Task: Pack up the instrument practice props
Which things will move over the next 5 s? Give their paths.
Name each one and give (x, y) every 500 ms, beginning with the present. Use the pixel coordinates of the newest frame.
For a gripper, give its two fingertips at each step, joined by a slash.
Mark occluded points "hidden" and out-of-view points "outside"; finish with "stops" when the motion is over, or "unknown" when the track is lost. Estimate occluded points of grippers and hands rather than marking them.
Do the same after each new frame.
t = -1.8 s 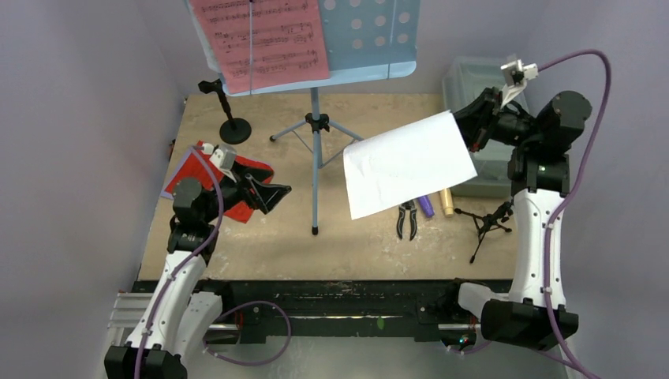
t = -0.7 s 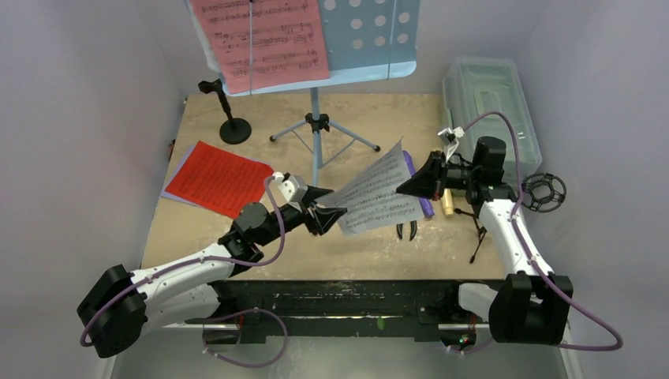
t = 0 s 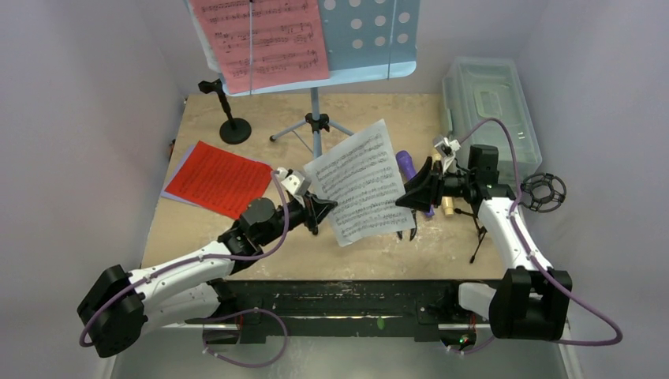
white sheet of music: (360, 183) (327, 175) (295, 167) (262, 159) (238, 172) (217, 183) stops
robot's left gripper: (336, 201)/(337, 202) (318, 188)/(319, 188) (278, 181)/(279, 181) (242, 175)/(243, 175) (212, 177)/(213, 176) (196, 192)/(210, 178) (180, 176)/(200, 157) (175, 131)/(204, 119) (217, 95)/(238, 89) (224, 81)/(240, 74) (218, 77)/(236, 70)

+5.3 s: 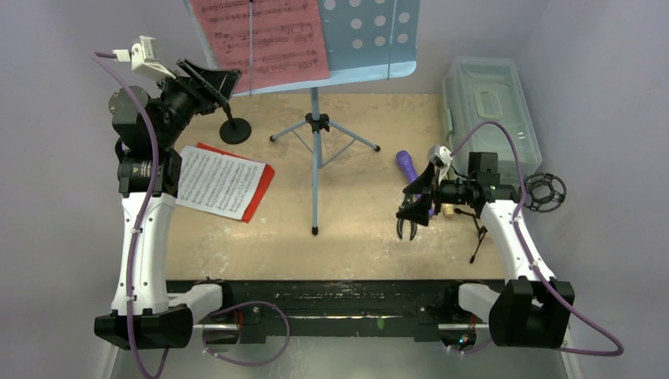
pink sheet of music: (260, 34) (262, 34) (262, 34) (256, 34) (239, 36) (199, 42) (169, 48) (156, 65) (174, 110) (215, 166) (229, 186)
white sheet of music: (247, 25) hidden hidden hidden (243, 25) (224, 26) (209, 28) stops
robot's left gripper: (223, 76)/(238, 70) (231, 73)/(235, 72) (231, 62)/(237, 61) (233, 54)/(234, 54) (197, 57)/(198, 57) (174, 78)/(175, 78) (164, 92)/(165, 91) (160, 111)/(161, 111) (175, 141)/(176, 140) (205, 194)/(205, 194) (195, 209)/(207, 184)

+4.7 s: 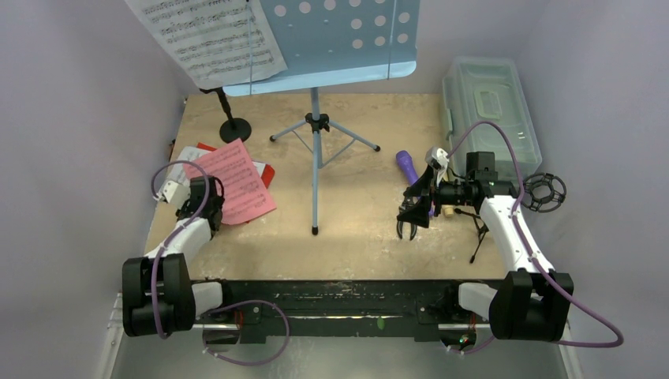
robot's left gripper: (205, 213)/(211, 201) (188, 192)/(203, 167) (183, 153)/(209, 137) (188, 118)/(218, 113) (185, 87)/(218, 87) (181, 68)/(203, 63) (175, 68)/(176, 67) (187, 65)/(186, 70) (189, 65)/(188, 67) (194, 65)/(193, 66) (189, 68)/(189, 68)

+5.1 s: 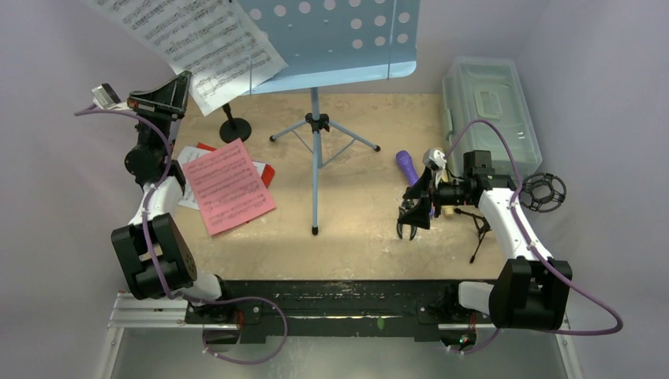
white sheet of music: (186, 40) (173, 71) (195, 112) (205, 141) (214, 170) (216, 177) stops
robot's left gripper: (187, 71)/(187, 71) (182, 100)/(181, 100) (204, 159)/(204, 158) (208, 213)/(208, 192) (197, 211)/(199, 182) (214, 177)/(221, 157) (266, 166)/(279, 162) (283, 173)/(298, 172) stops
robot's right gripper: (398, 219)/(403, 197) (398, 219)/(403, 197) (398, 219)/(403, 197) (398, 219)/(402, 197) (398, 219)/(402, 197) (398, 219)/(402, 197) (397, 217)/(401, 196) (389, 197)/(397, 171) (371, 191)/(379, 156) (337, 164)/(350, 132) (322, 138)/(331, 117)

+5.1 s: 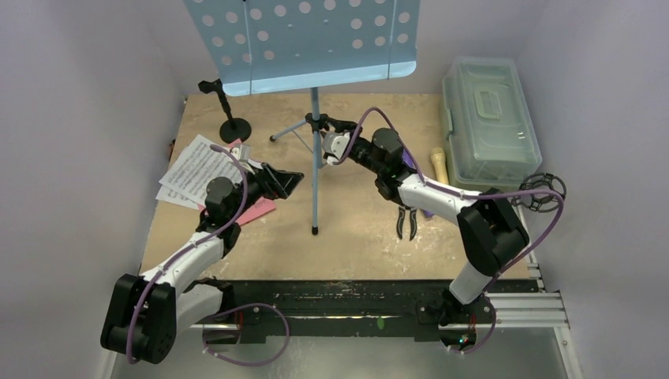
robot's right gripper: (321, 132)/(327, 118) (323, 128)/(324, 125) (324, 129)/(323, 127) (330, 144)/(324, 137) (335, 155)/(339, 130) (324, 152)/(343, 137) (319, 130)/(340, 131) (322, 124)/(332, 126) stops

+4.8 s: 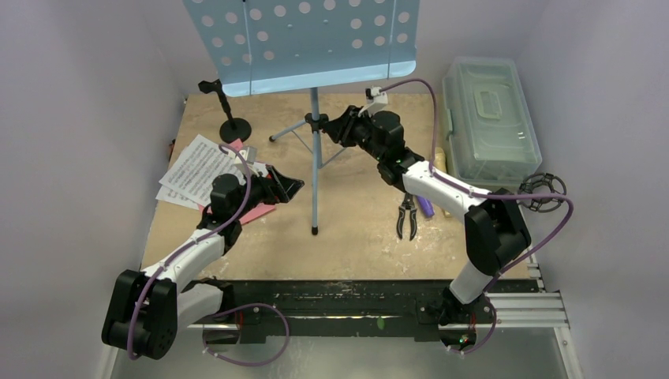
robot's right gripper: (323, 126)/(328, 126) (323, 127)/(327, 124) (324, 131)/(326, 127) (326, 136)/(326, 133) (330, 159)/(328, 139) (339, 190)/(346, 154) (327, 164)/(347, 154) (318, 129)/(336, 132) (327, 127)/(339, 131) (326, 130)/(333, 131) (326, 131)/(328, 130)

